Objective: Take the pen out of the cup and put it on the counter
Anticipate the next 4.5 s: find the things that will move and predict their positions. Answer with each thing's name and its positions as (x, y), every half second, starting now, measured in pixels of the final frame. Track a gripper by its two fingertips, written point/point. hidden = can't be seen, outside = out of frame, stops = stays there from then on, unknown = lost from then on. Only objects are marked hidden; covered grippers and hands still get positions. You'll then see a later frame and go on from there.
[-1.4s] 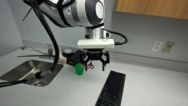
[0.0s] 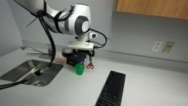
pen with blue cap: (81, 66) (81, 66) (81, 66) (81, 66) (81, 66) (82, 65) (76, 61) (63, 72) (64, 84) (67, 84)
green plastic cup: (80, 69) (80, 69) (80, 69) (80, 69) (80, 69) (84, 70) stops
black two-finger gripper: (76, 59)/(90, 61) (76, 60)/(90, 62) (76, 61)/(88, 62) (76, 62)/(87, 63) (82, 61)/(84, 62) (82, 59)/(85, 59) (76, 54)/(78, 54) (63, 64)/(66, 64) (65, 76)/(68, 77) (65, 75)/(74, 76)

